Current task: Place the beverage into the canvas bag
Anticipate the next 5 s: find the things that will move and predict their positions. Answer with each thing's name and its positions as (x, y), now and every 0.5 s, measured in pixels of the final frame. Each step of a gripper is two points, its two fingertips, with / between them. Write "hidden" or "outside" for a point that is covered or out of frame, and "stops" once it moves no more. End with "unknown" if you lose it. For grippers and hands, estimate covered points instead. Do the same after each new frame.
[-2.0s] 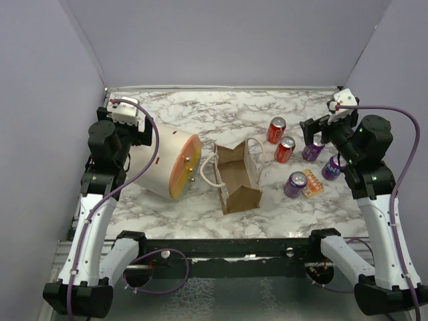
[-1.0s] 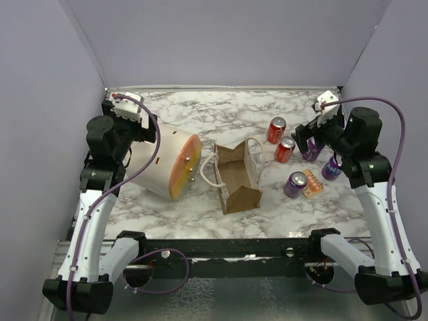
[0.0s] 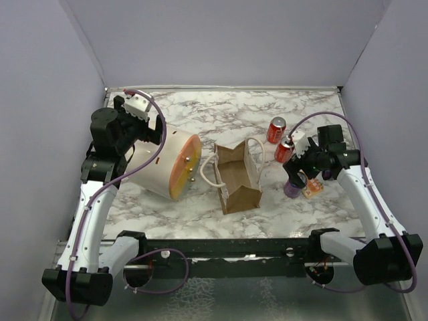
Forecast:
purple soda can: (295, 185) (295, 185) (295, 185) (292, 167) (282, 133) (250, 141) (230, 158) stops
cream cylindrical container with orange face: (164, 160) (164, 160) (164, 160) (164, 160) (164, 160) (164, 160) (161, 160) (151, 157) (149, 156) stops
robot's left gripper: (139, 109)/(165, 122) (142, 110)/(167, 123) (144, 110)/(169, 124) (157, 114)/(179, 132) (181, 126)/(191, 153) (186, 127)/(195, 153) (175, 126)/(185, 151) (162, 127)/(173, 152) (185, 141)/(186, 167) (204, 157)/(199, 183) (210, 172)/(207, 183)
robot's right gripper: (290, 180)/(306, 163) (289, 186)/(304, 170) (291, 186)/(300, 176) (290, 167)/(301, 156) (287, 137)/(297, 121) (253, 145)/(258, 128) (233, 162)/(235, 145) (232, 158)/(236, 143) (230, 158)/(235, 144) stops

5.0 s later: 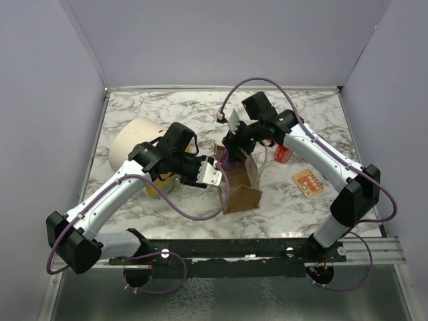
purple soda can: (229, 158) (227, 159) (227, 162) (224, 164) stops
robot's left gripper: (210, 172)/(207, 183) (208, 178)/(207, 180) (206, 181)/(206, 183) (205, 184)/(204, 185) (205, 184)/(204, 185) (205, 184)/(204, 185) (205, 185)/(204, 186) (204, 186)/(203, 187) (204, 186)/(203, 187) (205, 184)/(204, 186) (202, 189)/(201, 190)
robot's right gripper: (228, 160)/(234, 146) (225, 160)/(232, 147) (223, 164)/(232, 153) (220, 166)/(229, 155) (219, 165)/(228, 155) (217, 166)/(226, 155) (215, 166)/(226, 153) (215, 163)/(226, 148) (214, 144)/(226, 127) (266, 118)/(285, 104) (280, 139)/(300, 128)

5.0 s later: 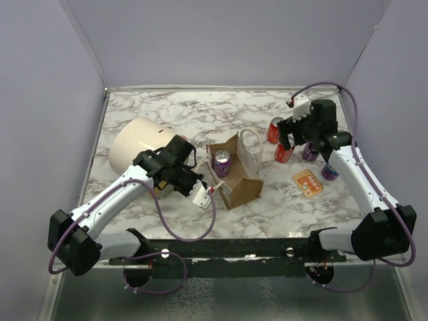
red cola can: (285, 149) (285, 149) (284, 150) (284, 151) (274, 141) (248, 149) (228, 159) (235, 163) (238, 168) (235, 172) (233, 176)
robot's right gripper: (280, 139)/(300, 128) (276, 148)/(296, 137) (277, 151)/(294, 142) (278, 151)/(291, 144) (282, 123)/(295, 113) (254, 126)/(263, 109) (230, 162)/(233, 145) (236, 167)/(239, 150) (235, 171)/(239, 156) (232, 174)/(237, 160) (230, 178)/(235, 165)

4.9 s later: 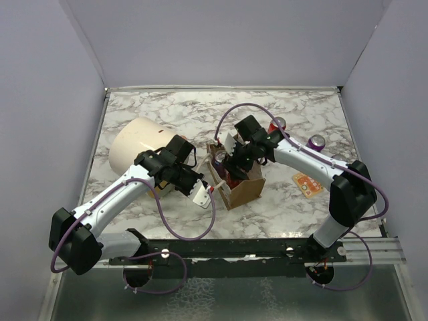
robot's right gripper: (231, 177)/(236, 164) (228, 180)/(232, 166) (226, 182)/(230, 169) (226, 182)/(230, 169) (226, 184)/(230, 168) (225, 183)/(231, 163) (224, 170)/(231, 148) (232, 141)/(243, 117) (284, 122)/(306, 107) (305, 125)/(330, 117) (309, 139)/(332, 133)

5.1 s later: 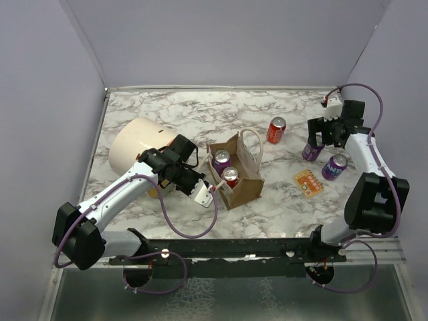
purple soda can: (313, 148) (313, 148) (313, 148) (311, 136) (293, 124) (261, 116) (235, 146) (240, 155) stops
robot's right gripper: (308, 141)/(330, 136) (306, 145)/(325, 141) (308, 146)/(322, 143) (307, 141)/(321, 137) (299, 116)/(313, 107) (262, 120)/(270, 104) (237, 153)/(239, 135) (240, 161)/(243, 144) (242, 161)/(246, 144) (239, 158)/(245, 143) (238, 157)/(244, 142)

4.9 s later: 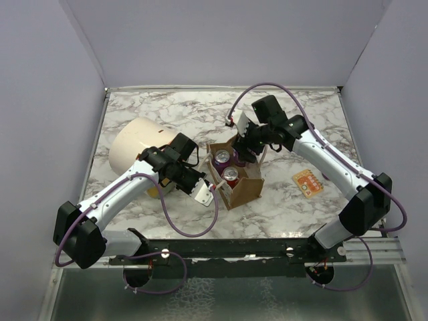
purple soda can: (241, 154) (239, 155) (239, 158) (239, 161) (239, 165) stops
robot's right gripper: (239, 158)/(244, 143) (236, 156)/(243, 142) (236, 160)/(244, 147) (235, 162)/(242, 149) (236, 166)/(243, 153) (236, 168)/(242, 155) (236, 169)/(243, 156) (235, 171)/(243, 156) (234, 171)/(243, 153) (232, 164)/(241, 145) (228, 156)/(236, 136)

